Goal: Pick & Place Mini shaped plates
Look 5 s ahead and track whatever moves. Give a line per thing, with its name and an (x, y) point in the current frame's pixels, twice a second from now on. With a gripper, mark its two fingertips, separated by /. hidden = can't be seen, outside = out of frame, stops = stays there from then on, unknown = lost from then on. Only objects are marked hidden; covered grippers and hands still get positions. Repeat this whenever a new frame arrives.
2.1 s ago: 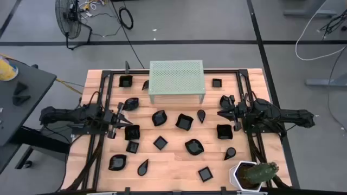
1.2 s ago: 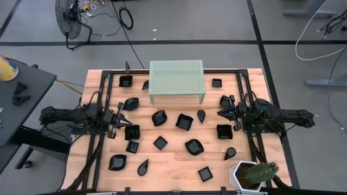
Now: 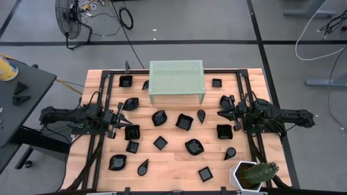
robot's right gripper: (218, 114)/(217, 112) (218, 114)/(217, 112) (223, 109)/(223, 108) (256, 85)/(256, 83) (274, 65)/(274, 65) (262, 51)/(262, 50) (236, 53)/(236, 53) (218, 58)/(218, 58) (224, 66)/(224, 66) (232, 74)/(232, 74) (234, 87)/(234, 87)

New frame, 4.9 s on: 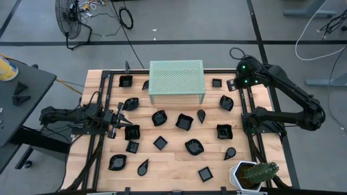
robot's right gripper: (233, 85)/(233, 85) (233, 86)/(233, 86) (231, 82)/(231, 82) (223, 87)/(225, 87) (220, 88)/(225, 89) (221, 86)/(227, 86) (220, 88)/(225, 89) (219, 87)/(225, 88) (219, 85)/(225, 86) (218, 88)/(224, 87) (216, 92)/(220, 88)

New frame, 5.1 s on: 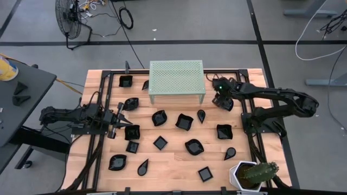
robot's right gripper: (216, 94)/(220, 88) (218, 93)/(220, 87) (215, 94)/(215, 88) (216, 91)/(216, 85) (217, 89)/(218, 83) (217, 86)/(218, 80) (215, 82)/(217, 76) (215, 83)/(217, 78) (215, 84)/(217, 78) (217, 83)/(219, 77) (218, 82)/(219, 77)

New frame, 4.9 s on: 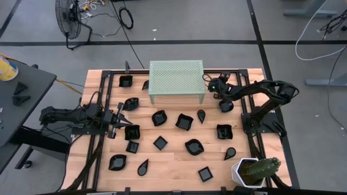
small black square plate: (217, 83) (217, 83) (217, 83) (217, 83) (217, 83) (217, 83) (218, 82) (218, 81) (221, 77) (223, 71) (215, 74)
robot's right gripper: (218, 82)/(219, 77) (218, 85)/(220, 80) (216, 89)/(218, 83) (216, 89)/(218, 83) (217, 87)/(217, 85) (217, 87)/(217, 85) (217, 86)/(217, 86) (218, 85)/(218, 85) (221, 79)/(221, 79) (228, 73)/(228, 73) (227, 66)/(227, 66)

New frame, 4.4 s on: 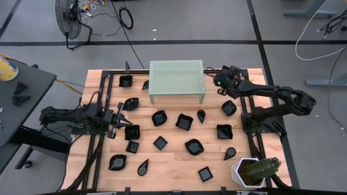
small black square plate: (225, 71) (217, 73) (209, 76) (202, 81) (195, 84) (190, 81) stops
robot's right gripper: (226, 74)/(226, 74) (229, 66)/(229, 66) (215, 72)/(215, 72) (208, 83)/(208, 83) (199, 85)/(199, 85) (195, 83)/(195, 83) (195, 83)/(195, 83) (194, 84)/(194, 84) (194, 84)/(194, 84) (195, 85)/(194, 83) (196, 84)/(194, 81)

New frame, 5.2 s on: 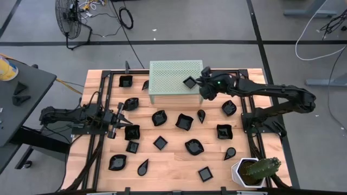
robot's right gripper: (197, 83)/(196, 79) (208, 79)/(208, 75) (219, 83)/(221, 79) (220, 106)/(221, 102) (220, 116)/(220, 112) (221, 124)/(219, 117) (220, 125)/(220, 119) (221, 127)/(222, 120) (222, 127)/(225, 122) (227, 130)/(232, 127) (227, 133)/(233, 131)

